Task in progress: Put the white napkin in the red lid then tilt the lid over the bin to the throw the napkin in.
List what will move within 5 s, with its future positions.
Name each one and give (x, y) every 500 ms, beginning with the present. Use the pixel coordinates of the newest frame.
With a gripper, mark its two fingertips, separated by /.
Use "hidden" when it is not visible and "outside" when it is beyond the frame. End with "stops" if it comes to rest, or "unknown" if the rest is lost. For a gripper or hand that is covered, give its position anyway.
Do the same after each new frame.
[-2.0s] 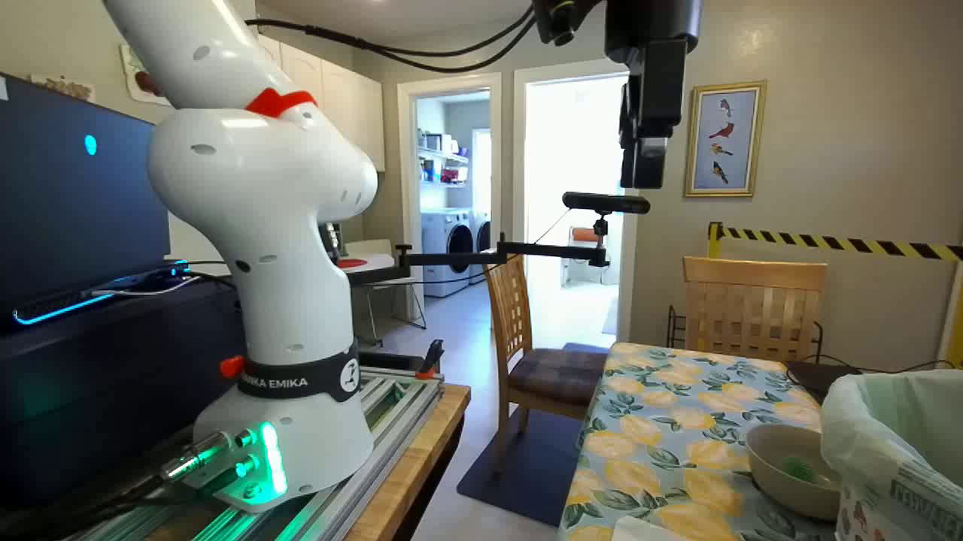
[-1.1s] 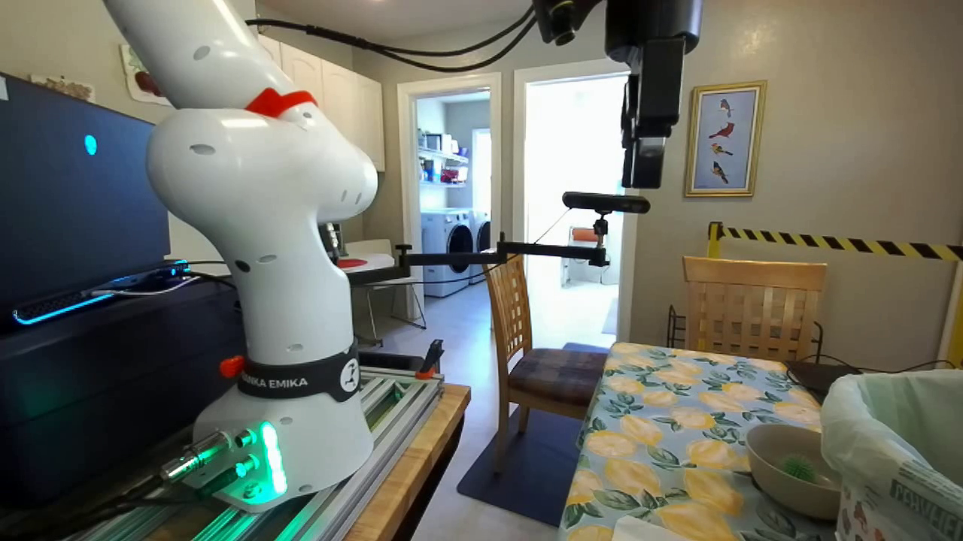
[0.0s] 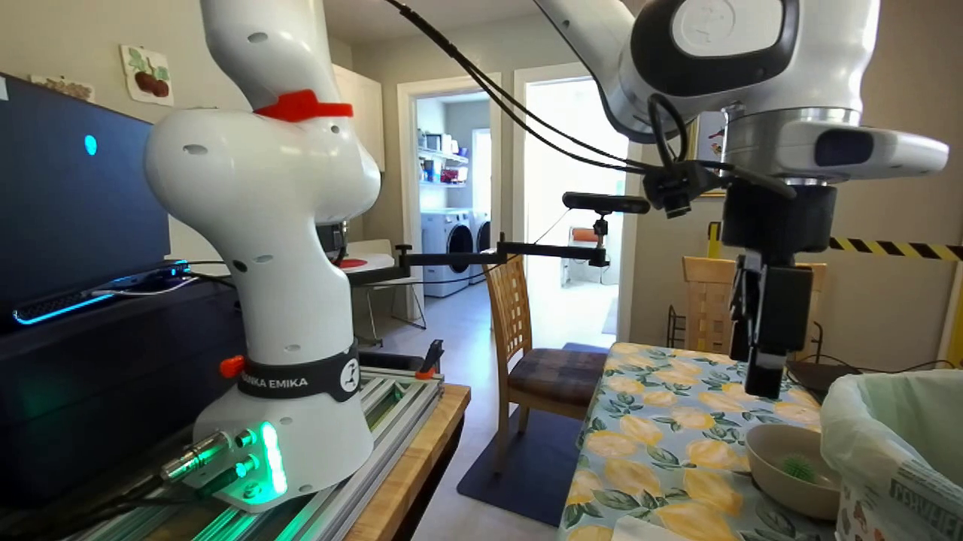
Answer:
gripper: (764, 396)/(744, 364) (779, 399)/(755, 363) (745, 449)/(723, 406) (723, 515)/(710, 467) outside/(744, 504) outside/(751, 538) outside outside outside/(746, 525) outside/(739, 525) outside/(704, 511)

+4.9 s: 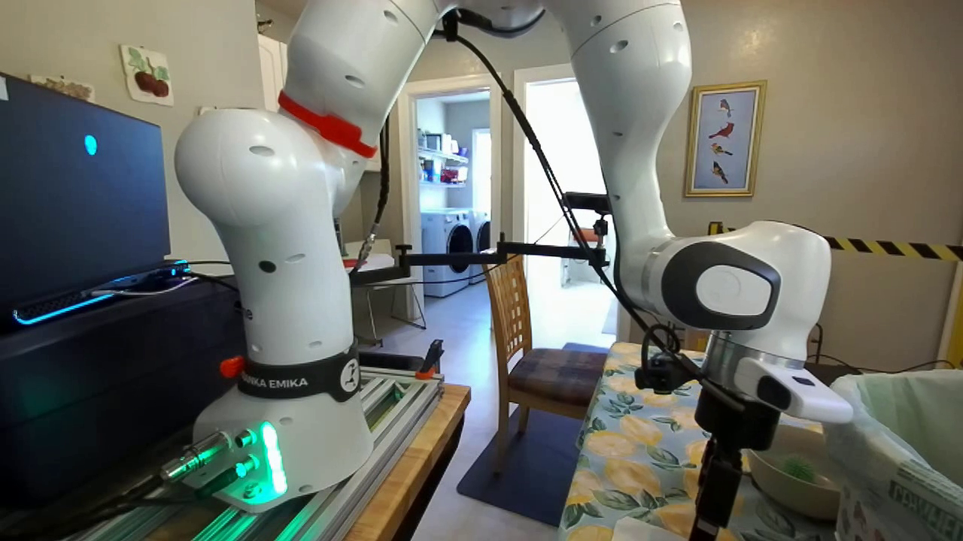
white napkin: (647, 532) (647, 532) (647, 532) (647, 534) (680, 521) (661, 506) (664, 506) (716, 529) hidden hidden hidden
gripper: outside/(706, 511) outside/(713, 524) outside outside (687, 521)/(687, 521) (660, 494)/(660, 493) (656, 500)/(657, 500) outside outside outside outside

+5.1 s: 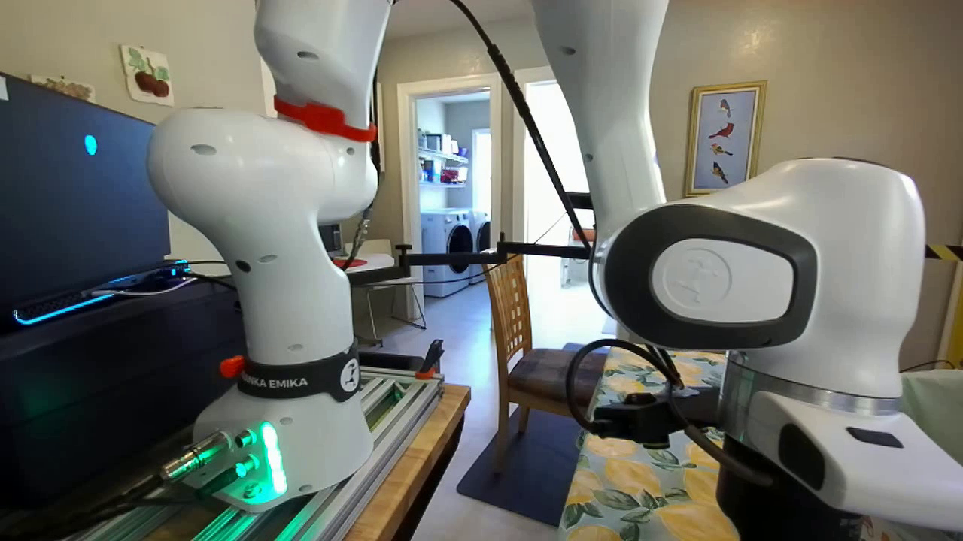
white napkin: hidden hidden hidden hidden hidden hidden hidden hidden hidden (644, 524) (641, 487)
gripper: outside outside outside outside outside outside outside outside outside outside (701, 524)/(702, 522)

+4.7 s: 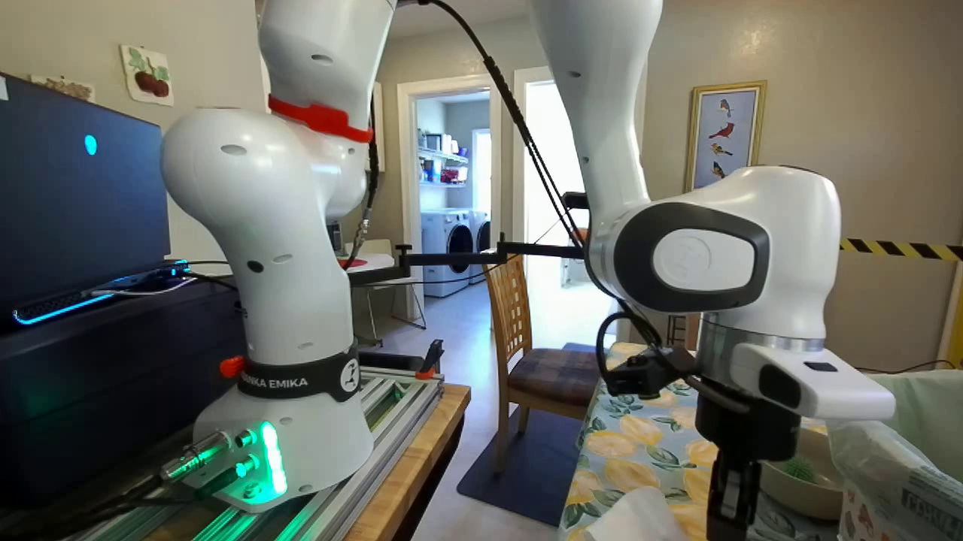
white napkin: (644, 524) (638, 455) (630, 383) (585, 437) (580, 442) (572, 446) stops
red lid: hidden hidden (664, 436) (599, 489) (594, 497) stops
gripper: outside (683, 478)/(683, 477) (654, 389)/(654, 389) (624, 335)/(624, 335) (625, 359)/(622, 353) (658, 419)/(644, 391) (677, 510)/(651, 468) (655, 522)/(631, 477) (659, 525)/(620, 479) stops

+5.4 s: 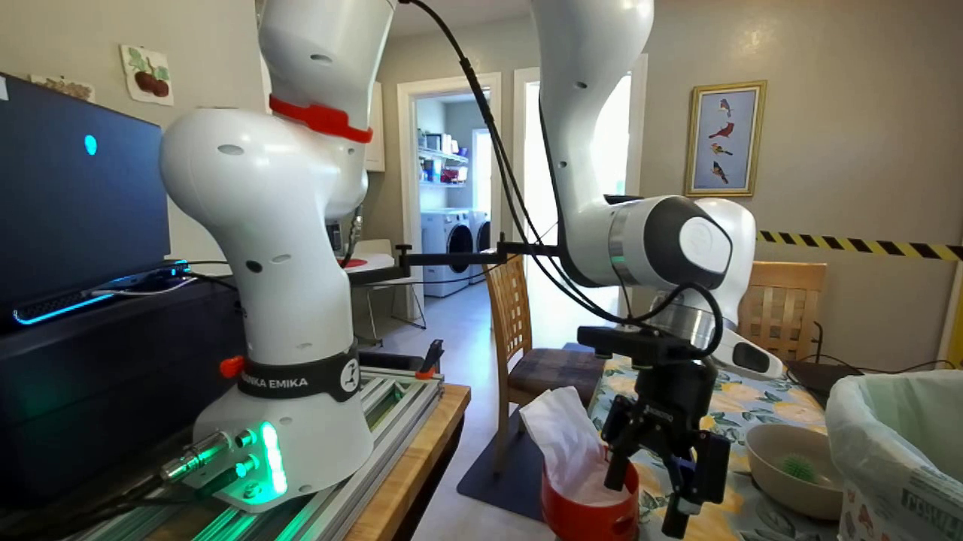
white napkin: (572, 446) (583, 452) (599, 460) (614, 450) (617, 416) (671, 382) (723, 346) (731, 330) (816, 259) (902, 188) hidden
red lid: (590, 496) (601, 507) (618, 519) (649, 510) (656, 476) (721, 433) (788, 389) (799, 373) (875, 289) (951, 204) hidden
gripper: (673, 534)/(616, 492) outside/(635, 533) outside (679, 537)/(676, 535) (676, 481)/(673, 480) (722, 439)/(720, 438) (773, 392)/(773, 392) (777, 384)/(777, 384) (784, 377)/(784, 377) outside outside

